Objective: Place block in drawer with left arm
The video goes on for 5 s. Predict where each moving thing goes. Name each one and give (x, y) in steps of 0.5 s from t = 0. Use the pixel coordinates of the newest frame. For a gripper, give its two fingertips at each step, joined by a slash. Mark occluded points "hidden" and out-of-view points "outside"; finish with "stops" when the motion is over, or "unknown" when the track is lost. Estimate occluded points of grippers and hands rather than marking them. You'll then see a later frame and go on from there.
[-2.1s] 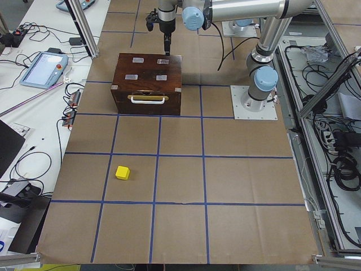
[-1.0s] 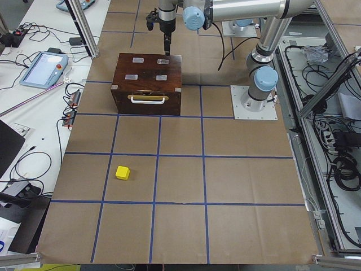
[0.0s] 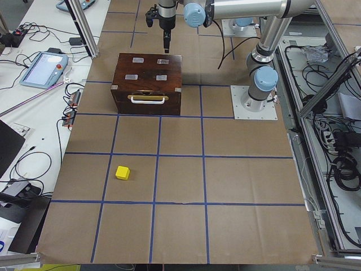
robot's left gripper: (167, 53)/(168, 42) (170, 53)/(171, 42) (169, 54)/(169, 43) (164, 69)/(163, 56) (163, 86)/(161, 72) (157, 100)/(156, 85) (149, 111)/(150, 95) (146, 116)/(147, 99) stops

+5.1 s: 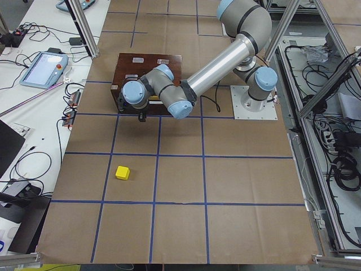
wooden drawer with white handle: (147, 87) (147, 87) (147, 87) (147, 88) (147, 90) (147, 93) (147, 97) (147, 101) (146, 106) (146, 109) (145, 111)
robot's left gripper: (145, 117)/(145, 100) (145, 117)/(146, 101) (145, 118)/(145, 102) (145, 119)/(145, 102) (144, 122)/(146, 106) (145, 128)/(147, 111) (145, 133)/(146, 117) (146, 138)/(147, 122) (145, 144)/(147, 127) (146, 148)/(148, 131) (144, 150)/(147, 133)

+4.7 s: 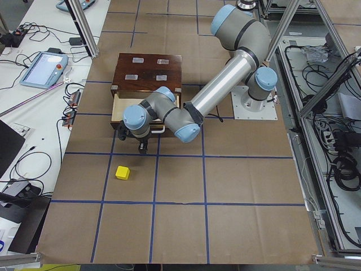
yellow block: (122, 173) (122, 173) (122, 173) (122, 173) (122, 173) (122, 173) (126, 162) (131, 149) (140, 130) (146, 113) (150, 113)
robot's left gripper: (146, 149)/(148, 132) (144, 151)/(146, 133) (137, 163)/(140, 146) (127, 180)/(131, 163) (123, 182)/(128, 165) (120, 183)/(124, 167) (125, 176)/(128, 166) (129, 159)/(132, 149) (142, 133)/(145, 123) (146, 120)/(148, 110) (152, 119)/(153, 110)

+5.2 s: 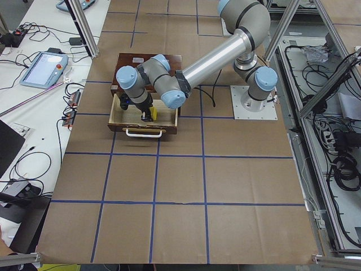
robot's left gripper: (152, 120)/(153, 111) (151, 121)/(152, 112) (150, 122)/(152, 112) (147, 120)/(149, 108) (146, 105)/(148, 90) (153, 75)/(154, 62) (162, 58)/(162, 47) (166, 57)/(166, 45) (163, 57)/(163, 46) stops

